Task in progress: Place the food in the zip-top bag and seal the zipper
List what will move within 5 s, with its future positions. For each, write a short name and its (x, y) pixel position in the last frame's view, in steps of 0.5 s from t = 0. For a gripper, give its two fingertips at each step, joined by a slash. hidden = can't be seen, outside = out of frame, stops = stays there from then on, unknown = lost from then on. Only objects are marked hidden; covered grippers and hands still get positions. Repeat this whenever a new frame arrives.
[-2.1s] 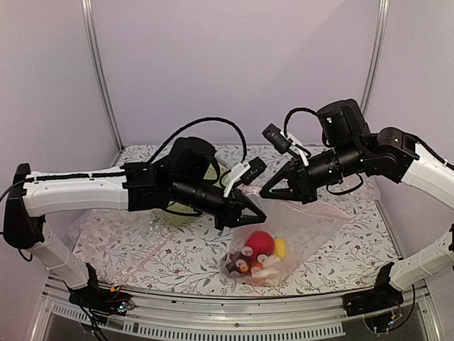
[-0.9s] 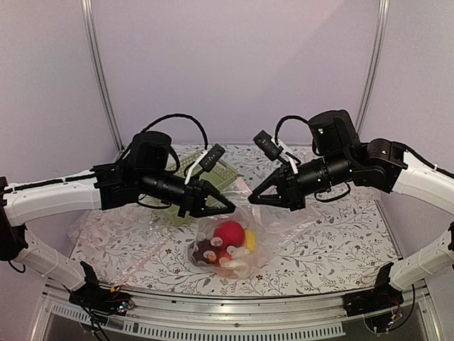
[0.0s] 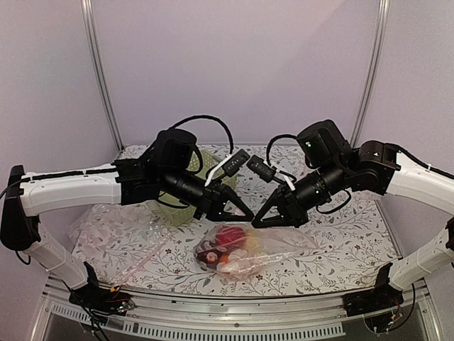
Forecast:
clear zip-top bag with pink zipper: (248, 249) (248, 240) (248, 238) (244, 236) (237, 232) (236, 231) (238, 232) (239, 232) (241, 230) (244, 239) (247, 247)
red round toy fruit: (231, 238) (231, 239) (231, 239) (227, 239) (220, 238) (219, 237) (220, 236) (221, 236) (224, 233) (225, 235) (226, 237)
yellow toy lemon: (250, 244) (252, 242) (251, 242) (247, 241) (240, 239) (238, 238) (239, 239) (240, 239) (244, 239) (245, 240) (247, 242)
robot's left gripper: (252, 218)/(252, 218) (236, 195)/(236, 195) (229, 191)/(229, 191) (208, 169)/(208, 169) (210, 180)/(210, 180) (209, 189)/(209, 189) (208, 190)/(208, 190) (208, 190)/(208, 190) (206, 182)/(206, 182) (206, 184)/(206, 184) (203, 175)/(203, 178)
robot's right gripper: (254, 224)/(254, 224) (245, 205)/(246, 204) (247, 204)/(247, 203) (275, 222)/(278, 216) (242, 188)/(252, 176) (217, 195)/(222, 186) (223, 196)/(227, 187) (223, 199)/(226, 191) (223, 192)/(223, 191) (228, 198)/(228, 197) (256, 228)/(257, 226)

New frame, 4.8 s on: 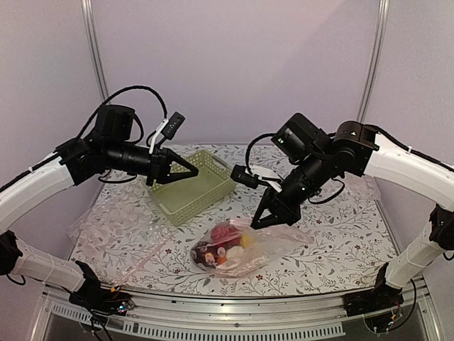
clear zip-top bag with pink zipper: (246, 247) (248, 246) (250, 245) (249, 243) (248, 240) (248, 236) (247, 233) (243, 232) (240, 232) (241, 233) (246, 235)
robot's left gripper: (198, 174)/(198, 174) (227, 197)/(229, 213) (240, 210)/(241, 215) (233, 205)/(233, 205) (228, 205)/(228, 205) (225, 208)/(225, 208) (220, 199)/(220, 199) (220, 199)/(220, 199) (212, 187)/(212, 187) (213, 193)/(213, 193) (217, 195)/(217, 195)
robot's right gripper: (253, 225)/(254, 223) (249, 216)/(249, 215) (247, 215)/(247, 214) (244, 208)/(245, 207) (241, 210)/(242, 209) (241, 212)/(242, 211) (236, 206)/(236, 205) (235, 212)/(235, 211) (262, 228)/(272, 210) (268, 207)/(280, 189) (253, 211)/(260, 195)

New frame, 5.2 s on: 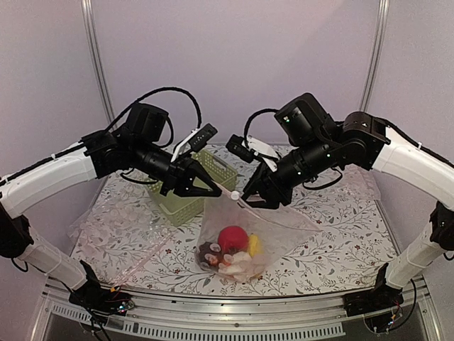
clear zip-top bag with pink zipper: (248, 236) (240, 228) (241, 215) (240, 211) (237, 215) (236, 217) (233, 220) (232, 219) (231, 219) (231, 219) (232, 223)
red round toy fruit: (233, 239) (228, 232) (243, 220) (249, 218) (249, 221) (249, 227) (248, 231) stops
yellow toy lemon: (253, 247) (245, 249) (247, 247) (246, 248) (242, 252) (239, 256) (238, 260) stops
dark purple toy fruit: (210, 254) (200, 239) (223, 217) (234, 209) (235, 211) (235, 214) (234, 218) stops
white toy vegetable: (237, 264) (224, 257) (229, 239) (230, 232) (228, 232) (228, 234) (226, 237) stops
orange toy carrot: (227, 260) (214, 249) (232, 232) (239, 226) (238, 228) (238, 232) (236, 235) stops
robot's left gripper: (220, 194)/(220, 194) (214, 157)/(220, 178) (194, 144)/(214, 152) (225, 182)/(242, 183) (228, 184)/(228, 184) (217, 181)/(217, 181) (212, 181)/(212, 181) (207, 181)/(207, 181) (204, 181)/(204, 181) (203, 181)/(203, 181) (214, 191)/(214, 191)
robot's right gripper: (240, 204)/(245, 193) (231, 190)/(231, 190) (239, 173)/(239, 173) (237, 170)/(237, 170) (236, 174)/(236, 174) (240, 181)/(240, 181) (245, 181)/(245, 181) (248, 179)/(248, 179) (250, 179)/(250, 179) (253, 179)/(253, 179) (234, 187)/(252, 179)

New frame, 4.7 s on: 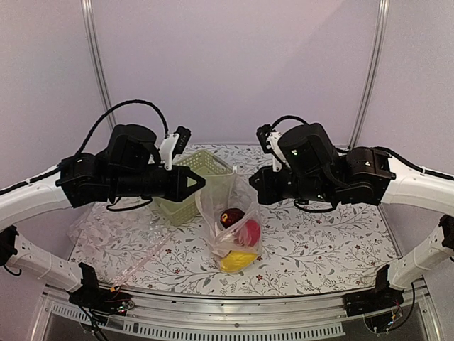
clear zip-top bag with pink zipper: (231, 219) (232, 225) (233, 226) (229, 227) (226, 232) (225, 236) (223, 239) (221, 241) (222, 239) (223, 236) (225, 233)
red round toy fruit: (248, 232) (248, 234) (248, 234) (248, 236) (252, 248) (254, 258) (253, 261) (251, 265) (252, 262) (253, 260) (254, 257)
yellow toy lemon: (237, 261) (237, 261) (237, 261) (236, 262) (239, 270) (240, 277) (238, 280) (236, 283) (236, 280) (238, 276) (238, 272)
dark purple toy fruit: (233, 219) (233, 220) (233, 220) (235, 221) (249, 228) (258, 234) (258, 237) (258, 240) (261, 238) (264, 236) (265, 234)
white toy vegetable: (225, 238) (223, 237) (223, 237) (222, 240) (226, 245) (229, 248) (227, 251) (226, 253) (229, 250) (232, 247) (233, 245)
orange toy carrot: (236, 236) (236, 236) (236, 236) (236, 237) (242, 242) (247, 246) (246, 249) (246, 251) (248, 249) (250, 247) (252, 244)
robot's left gripper: (203, 182)/(203, 182) (221, 197)/(222, 199) (224, 174)/(243, 186) (229, 180)/(237, 184) (239, 190)/(239, 190) (240, 200)/(240, 200) (240, 194)/(240, 207) (239, 170)/(244, 187) (241, 173)/(243, 180) (243, 178)/(243, 182) (243, 178)/(243, 179)
robot's right gripper: (252, 180)/(252, 180) (250, 172)/(271, 164) (270, 165)/(292, 163) (263, 174)/(285, 170) (266, 179)/(273, 166) (248, 200)/(248, 192) (244, 199)/(244, 199) (244, 199)/(244, 199) (244, 197)/(244, 197) stops

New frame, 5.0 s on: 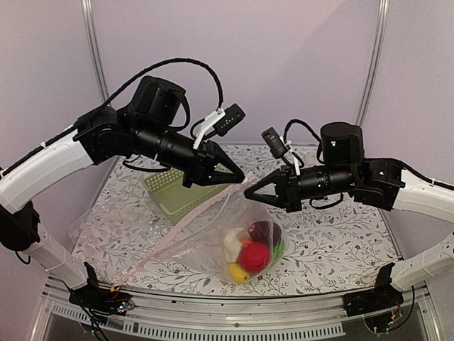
clear zip-top bag with pink zipper: (226, 232) (233, 241) (228, 246) (226, 248) (226, 244) (228, 238) (238, 229) (248, 219) (252, 217) (256, 214) (256, 215)
red round toy fruit: (254, 257) (260, 260) (256, 266) (251, 269) (249, 270) (249, 268) (255, 259) (260, 250) (263, 246) (267, 243) (267, 243)
yellow toy lemon: (238, 272) (245, 277) (237, 281) (231, 283) (228, 283) (228, 280) (232, 271) (236, 263) (239, 259) (242, 256) (244, 256)
dark purple toy fruit: (265, 234) (268, 238) (265, 244) (263, 248) (262, 250) (263, 250) (266, 242) (268, 233) (270, 230) (273, 227) (273, 227)
white toy vegetable: (233, 244) (239, 247) (235, 252) (232, 255) (232, 253) (234, 251) (239, 243) (243, 235) (245, 232) (248, 230) (248, 230)
orange toy carrot: (252, 244) (256, 248) (253, 252) (250, 255) (249, 257) (250, 256) (254, 248) (257, 241) (260, 238) (262, 236) (262, 236)
robot's left gripper: (242, 178)/(243, 179) (240, 188)/(241, 189) (240, 195)/(240, 196) (239, 196)/(239, 197) (237, 196)/(237, 197) (229, 199)/(229, 200) (220, 202)/(221, 203) (213, 201)/(214, 202) (203, 199)/(204, 200) (202, 198)/(202, 199) (195, 187)/(206, 208)
robot's right gripper: (246, 194)/(246, 194) (250, 196)/(253, 187) (244, 195)/(245, 191) (244, 194)/(244, 194) (253, 187)/(253, 187) (261, 183)/(261, 183) (271, 177)/(271, 177) (287, 164)/(287, 164) (297, 155)/(297, 155) (296, 156)/(296, 156) (269, 170)/(286, 156)

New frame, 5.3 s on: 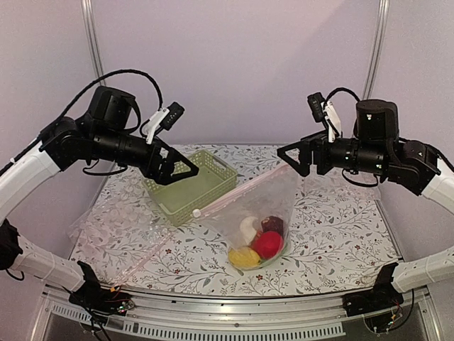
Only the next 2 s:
robot's left gripper: (180, 159)/(197, 172) (142, 146)/(167, 149) (93, 171)/(116, 162) (86, 187)/(109, 177) (90, 191)/(113, 183)
robot's right gripper: (279, 152)/(301, 142) (313, 133)/(338, 137) (344, 166)/(367, 174) (355, 180)/(378, 186) (360, 177)/(384, 183)

